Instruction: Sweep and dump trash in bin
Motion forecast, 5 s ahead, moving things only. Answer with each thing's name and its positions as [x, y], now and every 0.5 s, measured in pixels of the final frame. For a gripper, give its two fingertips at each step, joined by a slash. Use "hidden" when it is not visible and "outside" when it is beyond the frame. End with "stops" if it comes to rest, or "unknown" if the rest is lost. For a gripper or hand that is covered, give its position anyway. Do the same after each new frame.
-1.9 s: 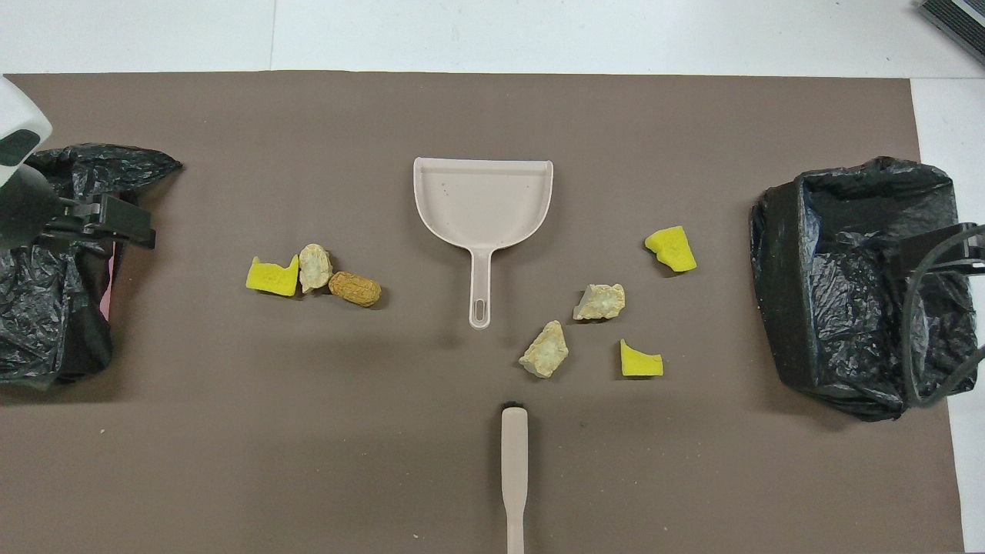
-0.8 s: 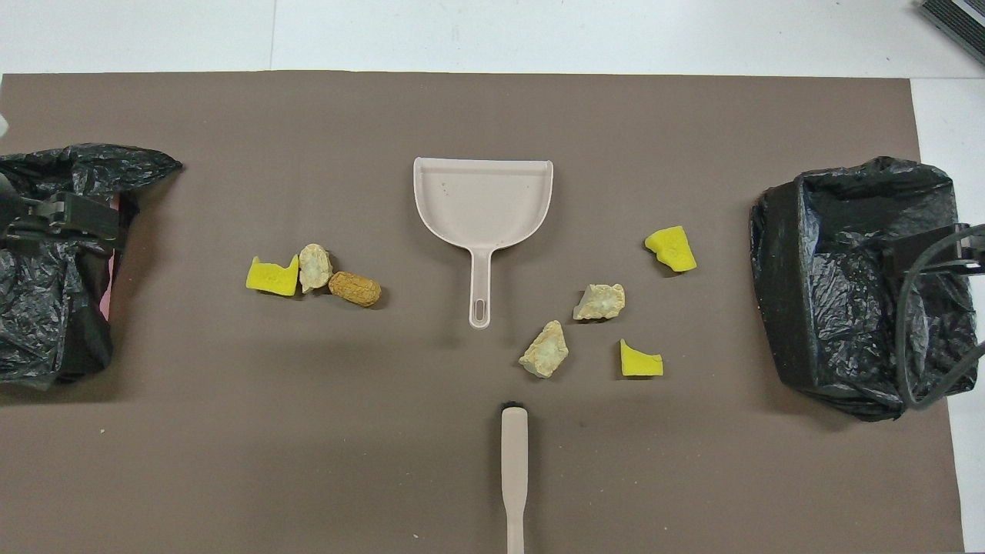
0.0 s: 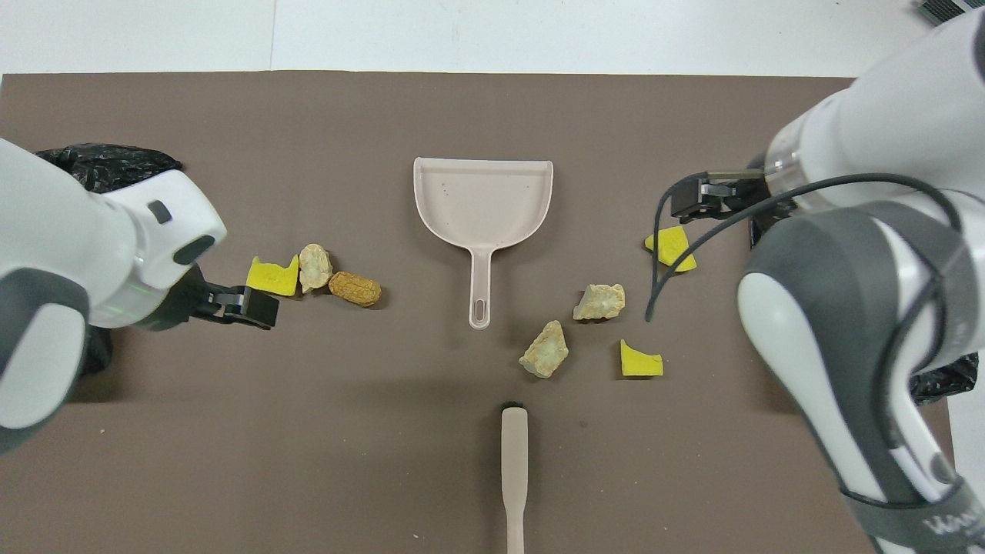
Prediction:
beige dustpan: [483, 222] [483, 222] [483, 222] [483, 222] [483, 222] [482, 220] [478, 205] [500, 197] [498, 243] [481, 273] [474, 283]
beige hand brush: [514, 495] [514, 495] [514, 495] [514, 495] [514, 495] [512, 495] [480, 485] [417, 417] [313, 320] [226, 295] [248, 311]
robot's left gripper: [261, 316]/[185, 310] [379, 422]/[313, 409] [487, 499]/[427, 488] [540, 540]/[482, 531] [541, 531]/[501, 527] [522, 532]/[505, 531] [493, 511]/[477, 512] [432, 440]/[415, 443] [326, 342]/[309, 346] [226, 322]/[209, 324] [249, 335]/[233, 337]
robot's right gripper: [762, 217]/[684, 214] [635, 235]/[564, 230] [569, 246]/[505, 239] [512, 268]/[456, 266] [501, 285]/[453, 281] [484, 296]/[465, 295] [509, 274]/[489, 278] [579, 264]/[563, 277] [588, 271]/[581, 289] [561, 271]/[559, 290] [555, 275]/[554, 294]

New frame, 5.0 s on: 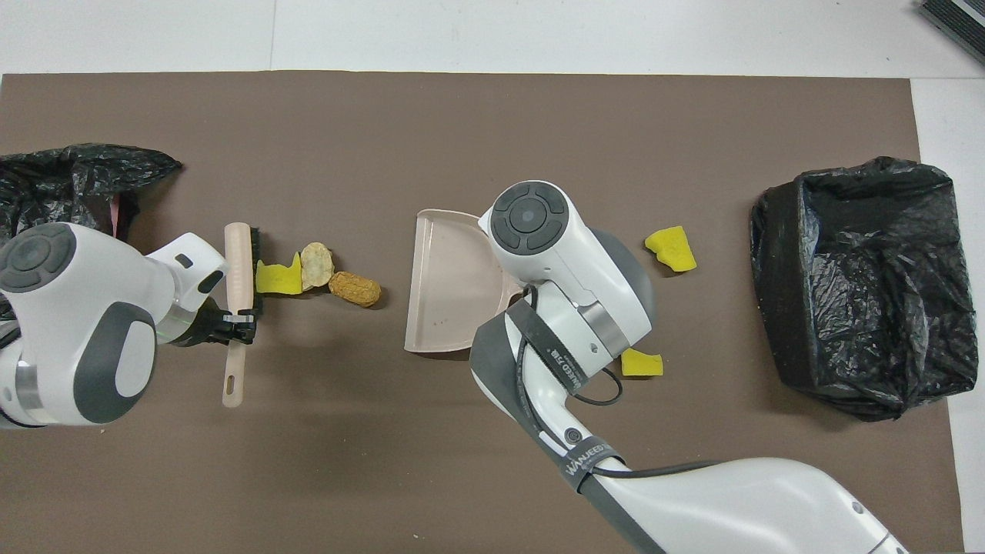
beige dustpan: [474, 283] [473, 283] [473, 285] [474, 286] [474, 286] [474, 286] [474, 286] [474, 286] [476, 285] [487, 274] [570, 215]
beige hand brush: [237, 309] [354, 323] [382, 323] [357, 304] [326, 288] [391, 323] [357, 290] [345, 285] [350, 297] [345, 303] [368, 325]
notched yellow sponge piece: [279, 275] [374, 262] [421, 262] [448, 262] [448, 262] [467, 271] [476, 275] [476, 275] [482, 278] [497, 271] [587, 218]
striped bread piece: [315, 266] [360, 231] [360, 222] [360, 217] [375, 217] [393, 224] [394, 227] [395, 229] [428, 242] [468, 245] [551, 187]
brown nugget: [355, 288] [394, 288] [441, 311] [468, 325] [468, 325] [469, 326] [469, 326] [469, 326] [470, 324] [480, 313] [565, 265]
robot's left gripper: [242, 333]/[226, 335] [367, 346]/[352, 349] [432, 367]/[417, 368] [359, 323]/[344, 325] [316, 308]/[301, 308] [394, 351]/[380, 345] [362, 321]/[346, 316] [335, 304]/[320, 300] [382, 347]/[367, 341] [339, 325]/[323, 323] [381, 349]/[365, 350]
robot's right gripper: [555, 275]/[554, 294] [555, 275]/[554, 294] [557, 277]/[556, 296] [557, 277]/[557, 296] [558, 277]/[558, 296] [559, 277]/[559, 296] [559, 277]/[559, 296] [559, 277]/[559, 296] [559, 277]/[559, 296] [568, 271]/[567, 290] [682, 217]/[680, 238]

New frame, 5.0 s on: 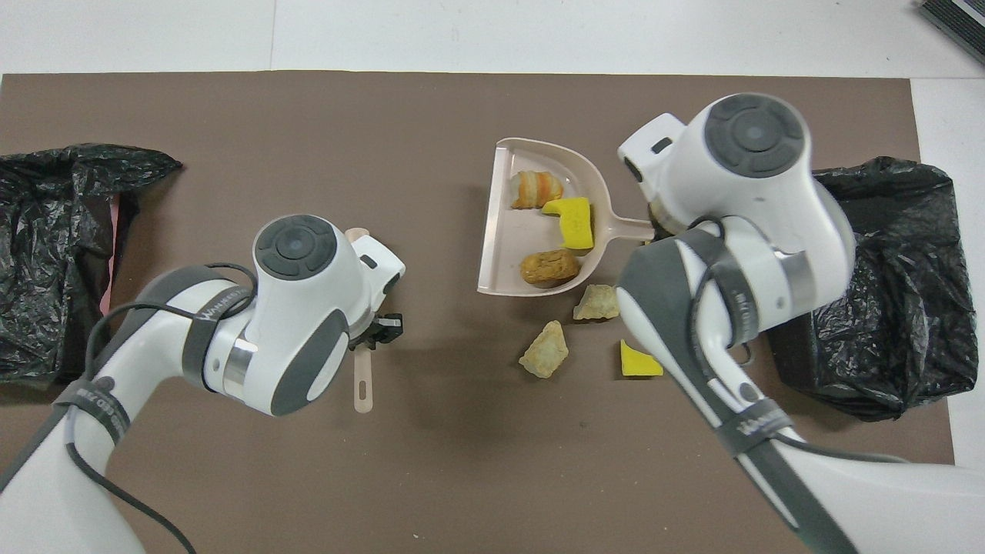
beige dustpan: [554, 217] [728, 196] [882, 229] [962, 276] [951, 275] [953, 272] [954, 241] [837, 214] [691, 190] [579, 167] [499, 183]
beige hand brush: [360, 315] [446, 413] [468, 447] stops
notched yellow sponge piece: [571, 220] [738, 200] [890, 232] [968, 269] [936, 278] [891, 303] [888, 300] [894, 308] stops
striped bread piece: [536, 189] [696, 166] [845, 200] [919, 245] [892, 251] [831, 221] [833, 222] hidden [833, 222] stops
brown nugget: [549, 266] [716, 251] [871, 284] [956, 321] [864, 332] [844, 310] [843, 312] [843, 312] hidden [843, 312] [843, 312]
robot's left gripper: [372, 342]/[356, 344] [453, 433]/[437, 435] [474, 452]/[434, 457] [416, 347]/[358, 357] [326, 277]/[262, 280] [201, 255]/[130, 247] [158, 252]/[81, 237] [142, 259]/[63, 247] [124, 256]/[40, 250] stops
robot's right gripper: [667, 220]/[665, 241] [840, 201]/[838, 224] outside outside outside outside outside outside/[982, 234] [789, 244]/[773, 265] [626, 245]/[605, 253] [504, 261]/[485, 263]

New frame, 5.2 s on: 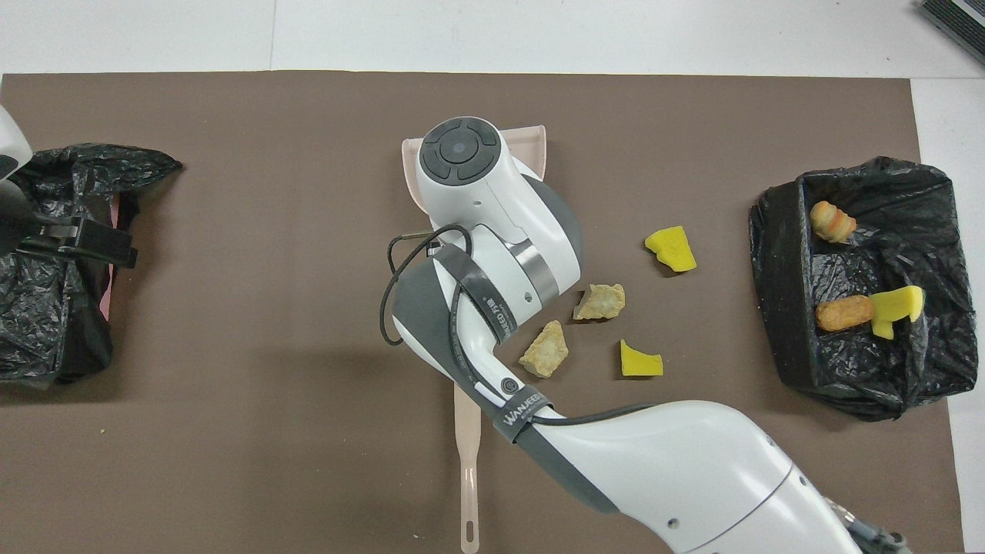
beige dustpan: [476, 195] [466, 209] [460, 217] stops
beige hand brush: [468, 448] [468, 448] [468, 448] [468, 448] [468, 448] [468, 448] [468, 448] [468, 448] [469, 447] [499, 440] [603, 429]
robot's left gripper: [124, 256]/[40, 250] [124, 256]/[40, 250] [128, 250]/[44, 243] [140, 238]/[56, 230] [191, 230]/[111, 220] [290, 241]/[218, 233] [388, 234]/[325, 228] [455, 248]/[398, 243] [465, 261]/[409, 254] [471, 267]/[415, 260] [476, 277]/[424, 274]
robot's right gripper: [488, 269]/[469, 271] [469, 284]/[450, 284] [475, 279]/[445, 279] [501, 276]/[438, 275] [537, 312]/[466, 310] [523, 391]/[458, 388] [504, 481]/[443, 477] [498, 506]/[443, 501] [478, 510]/[459, 509] [488, 500]/[471, 498] [596, 492]/[576, 485]

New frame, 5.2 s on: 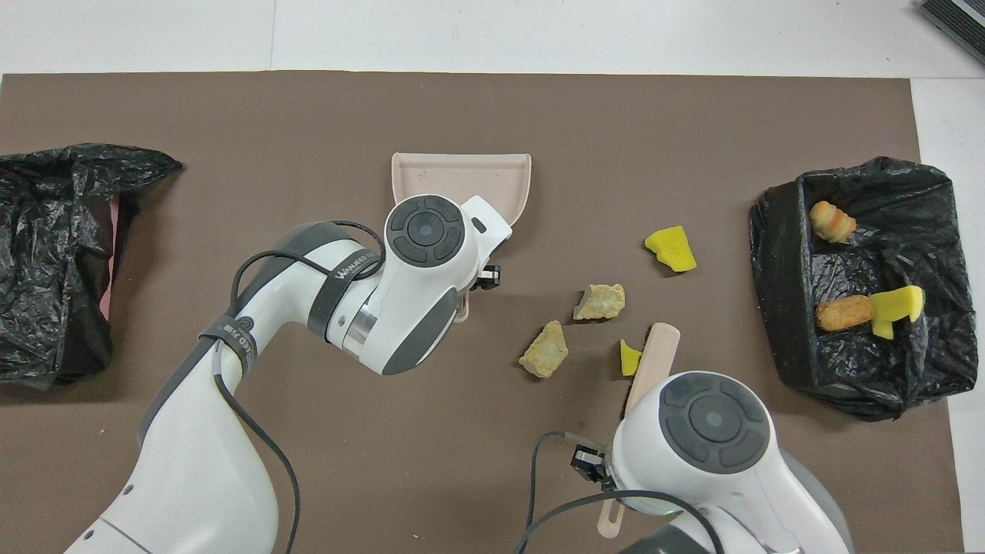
beige dustpan: [460, 217] [449, 206] [433, 208] [433, 219] [432, 240] [430, 281] [436, 307] stops
beige hand brush: [639, 425] [686, 448] [667, 440] [627, 398] [596, 366] [587, 366] [566, 378] [518, 387] [506, 352] [536, 316] [580, 307]
bread wedge with striped crust: [543, 349] [543, 349] [543, 349] [538, 346] [530, 341] [518, 336] [512, 348] [480, 361] [460, 357] stops
pale bread chunk: [599, 302] [599, 302] [599, 302] [582, 290] [563, 281] [542, 280] [528, 279] stops
small yellow sponge wedge: [640, 360] [640, 360] [640, 360] [600, 337] [563, 315] [539, 302] [518, 308] [469, 323] [441, 320] stops
robot's left gripper: [469, 281]/[434, 280] [449, 274]/[430, 273] [392, 280]/[375, 271] [366, 276]/[352, 263] [341, 271]/[335, 253] [347, 290]/[347, 271] [345, 309]/[346, 290] stops
robot's right gripper: [625, 493]/[606, 484] [672, 512]/[654, 503] [664, 504]/[646, 499] [629, 463]/[612, 459] [605, 423]/[588, 423] [609, 427]/[592, 429] [604, 431]/[588, 436] [546, 455]/[530, 460] [521, 419]/[504, 423] [580, 366]/[563, 369] [603, 361]/[587, 363]

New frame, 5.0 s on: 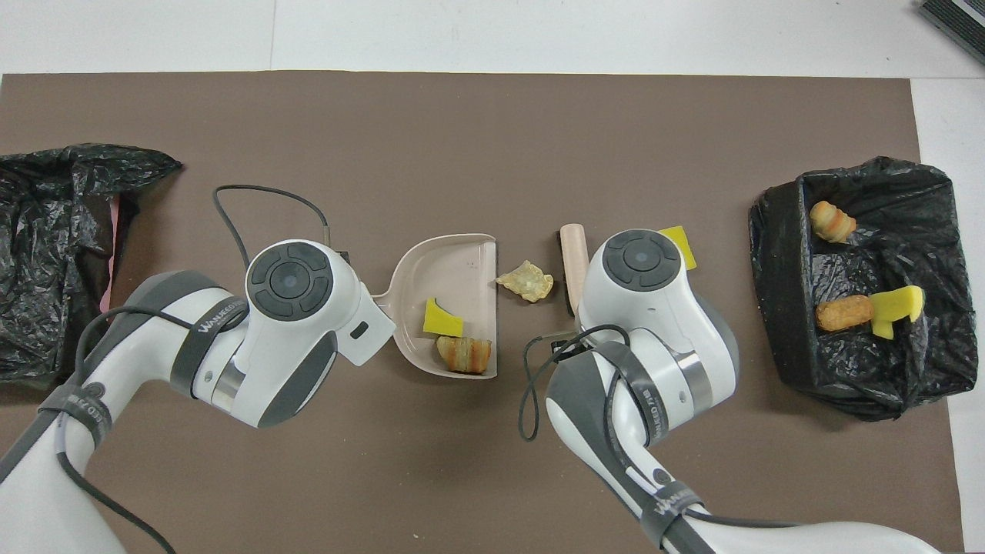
beige dustpan: [433, 306] [436, 292] [433, 278] [412, 270] [347, 237] [238, 212] [166, 213] [271, 221] [376, 248] [420, 270] [426, 277]
beige hand brush: [582, 306] [516, 338] [533, 296] [636, 259] [722, 259] [700, 285] [636, 297] [615, 302] [578, 315] [530, 337] [500, 352]
bread wedge with striped crust: [463, 354] [472, 340] [471, 326] [447, 318] [384, 291] [277, 271] [206, 274] [304, 275] [407, 295] [442, 314] [434, 319]
pale bread chunk: [525, 280] [474, 297] [482, 279] [454, 274] [393, 242] [288, 217] [218, 220] [317, 226] [419, 251] [452, 273] [446, 279]
small yellow sponge wedge: [442, 319] [446, 309] [441, 298] [419, 289] [354, 260] [247, 237] [177, 236] [276, 241] [378, 266] [414, 282] [409, 282]
yellow sponge chunk: [671, 248] [671, 248] [671, 248] hidden [671, 248] [656, 250] [602, 258] [580, 263] [545, 276] [499, 296] [471, 309]
robot's left gripper: [344, 311]/[344, 292] [350, 312]/[347, 293] [346, 298]/[343, 280] [325, 290]/[323, 271] [256, 257]/[254, 237] [121, 235]/[120, 213] [46, 234]/[46, 212] [166, 235]/[166, 214] [288, 266]/[286, 247] [341, 297]/[338, 278] [341, 296]/[338, 278]
robot's right gripper: [602, 362]/[585, 365] [552, 397]/[535, 402] [556, 361]/[539, 364] [665, 314]/[647, 316] [751, 313]/[733, 314] [721, 338]/[704, 339] [651, 352]/[635, 354] [633, 358]/[617, 359] [598, 369]/[582, 370] [544, 402]/[528, 403] [495, 411]/[478, 411]

